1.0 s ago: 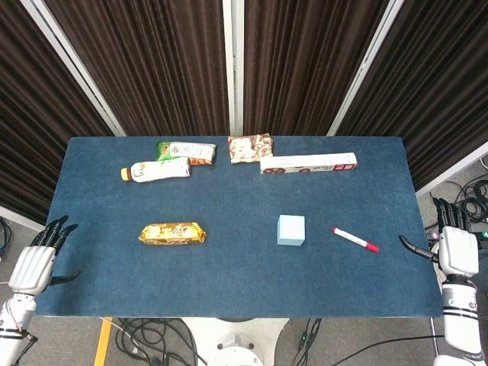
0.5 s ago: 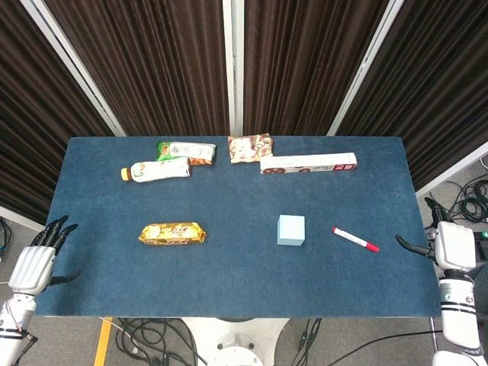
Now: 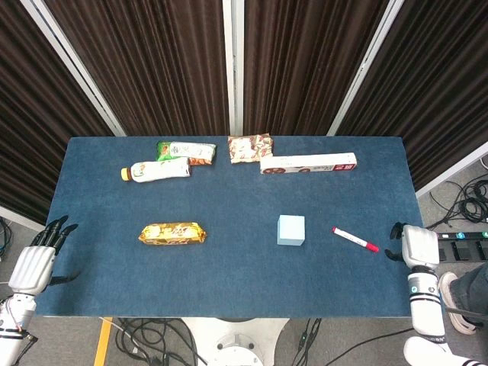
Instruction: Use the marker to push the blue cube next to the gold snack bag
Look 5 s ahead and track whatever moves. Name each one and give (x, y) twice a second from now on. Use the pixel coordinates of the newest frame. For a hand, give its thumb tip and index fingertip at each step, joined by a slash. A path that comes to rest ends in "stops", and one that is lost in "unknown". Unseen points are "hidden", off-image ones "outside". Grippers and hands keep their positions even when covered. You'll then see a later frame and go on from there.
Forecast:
white marker with red cap: (355, 239) (355, 239) (355, 239) (355, 239) (355, 239) (356, 237) (357, 235) (357, 229) (356, 228) (343, 229) (327, 230)
right robot hand: (385, 250)/(391, 238) (369, 246)/(373, 228) (367, 247)/(370, 231) (364, 246)/(367, 233) (363, 246)/(366, 235) (362, 244)/(364, 236) (362, 243)/(364, 235) (365, 236)/(365, 227) (366, 233)/(364, 224) (352, 233)/(348, 223) (336, 233)/(332, 223)

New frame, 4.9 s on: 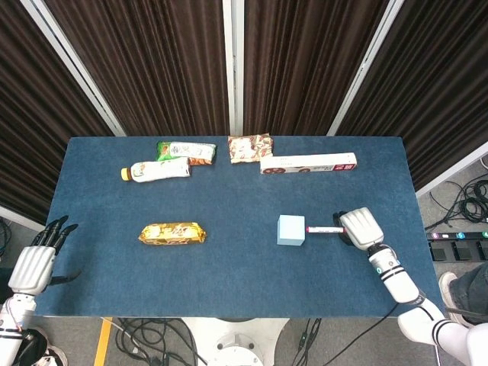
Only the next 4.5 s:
white marker with red cap: (331, 230) (310, 230) (318, 230) (292, 230) (289, 229) (269, 231) (268, 229) (302, 231) (315, 230) (315, 225)
light blue cube: (291, 230) (274, 231) (274, 231) (253, 231) (242, 232) (231, 233) (220, 233) stops
right robot hand: (340, 233)/(336, 223) (319, 233)/(314, 223) (326, 234)/(322, 224) (301, 232)/(296, 223) (298, 232)/(292, 222) (278, 233)/(272, 224) (277, 232)/(270, 222) (311, 235)/(307, 225) (324, 235)/(321, 224) (319, 236)/(325, 217)

